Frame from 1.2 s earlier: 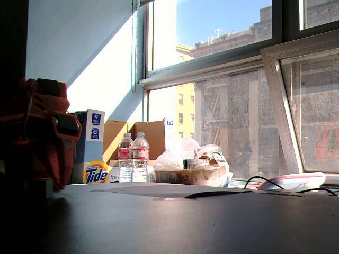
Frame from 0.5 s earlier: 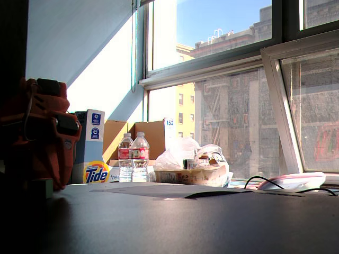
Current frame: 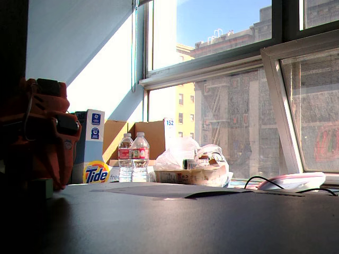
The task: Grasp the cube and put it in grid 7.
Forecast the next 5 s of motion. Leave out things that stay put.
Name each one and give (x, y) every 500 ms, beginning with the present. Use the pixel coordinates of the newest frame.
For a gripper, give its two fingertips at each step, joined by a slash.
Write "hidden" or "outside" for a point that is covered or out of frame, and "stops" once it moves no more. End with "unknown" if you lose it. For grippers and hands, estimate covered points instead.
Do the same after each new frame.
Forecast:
green cube: (40, 189) (40, 189) (40, 189) (40, 189) (40, 189) (40, 189) (40, 189) (46, 182) (149, 143) (195, 162) (199, 172)
orange robot gripper: (58, 189)/(63, 188) (58, 189)/(63, 188) (59, 189)/(64, 188) (59, 162)/(67, 159) (39, 150)/(56, 148) (26, 168)/(51, 168) (26, 190)/(59, 190) (34, 183)/(59, 178) (142, 149)/(155, 136) (189, 165)/(197, 156) (193, 175)/(200, 167)

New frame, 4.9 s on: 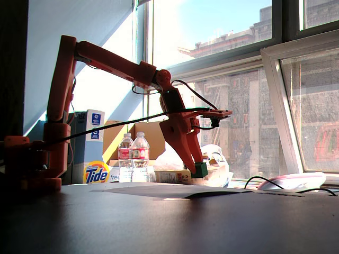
green cube: (199, 170) (196, 179) (194, 180) (181, 179) (173, 178) (172, 179) stops
orange robot gripper: (194, 174)/(201, 165) (191, 182)/(198, 174) (188, 183)/(195, 175) (175, 181)/(183, 173) (166, 180)/(176, 173) (166, 182)/(174, 174) (154, 169)/(161, 163) (135, 148)/(140, 143) (116, 128)/(119, 123) (75, 159)/(78, 157) (69, 185)/(73, 184)

